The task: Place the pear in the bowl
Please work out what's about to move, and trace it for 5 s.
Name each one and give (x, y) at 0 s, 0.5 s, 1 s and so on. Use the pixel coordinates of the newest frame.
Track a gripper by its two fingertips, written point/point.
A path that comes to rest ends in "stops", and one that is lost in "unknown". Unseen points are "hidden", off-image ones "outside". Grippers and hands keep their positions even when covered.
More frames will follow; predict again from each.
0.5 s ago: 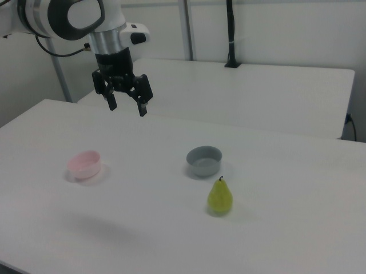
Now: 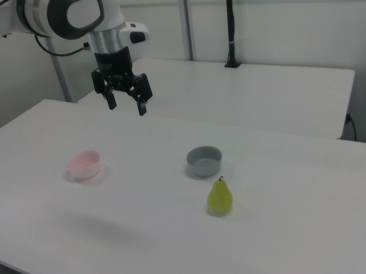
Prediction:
green pear: (220, 197) (220, 197) (220, 197) (220, 197) (220, 197) (220, 197) (220, 197) (220, 197) (218, 194) (186, 168) (150, 139)
gripper: (143, 113)/(115, 108) (143, 113)/(115, 108) (144, 113)/(117, 108) (171, 124)/(137, 124) (219, 152)/(186, 153) (235, 177)/(204, 179) (240, 190)/(210, 191) (237, 196)/(208, 195) (230, 197)/(209, 196) (212, 179)/(191, 177) (160, 134)/(138, 133)

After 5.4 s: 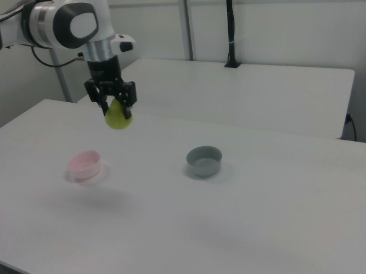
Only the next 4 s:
green pear: (118, 113) (105, 127) (92, 141) (88, 148) (87, 153) (85, 157) stops
gripper: (130, 117)/(111, 115) (99, 118)/(82, 116) (95, 143)/(80, 143) (94, 151)/(79, 150) (90, 156)/(76, 155) (94, 151)/(74, 149) (108, 128)/(89, 124) (127, 110)/(104, 106) (138, 110)/(110, 107)

